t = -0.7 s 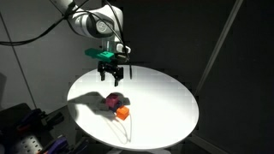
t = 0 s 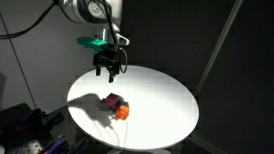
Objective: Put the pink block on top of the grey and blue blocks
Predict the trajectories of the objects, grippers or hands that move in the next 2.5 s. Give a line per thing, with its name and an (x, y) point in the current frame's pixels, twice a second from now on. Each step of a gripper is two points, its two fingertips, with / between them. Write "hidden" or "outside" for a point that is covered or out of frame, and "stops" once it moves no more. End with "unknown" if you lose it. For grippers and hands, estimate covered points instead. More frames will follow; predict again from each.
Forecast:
gripper: (110, 82)/(99, 76) (106, 79)/(94, 72) (101, 74)/(89, 66) (101, 70)/(88, 61) (104, 65)/(89, 57) (105, 65)/(89, 57)

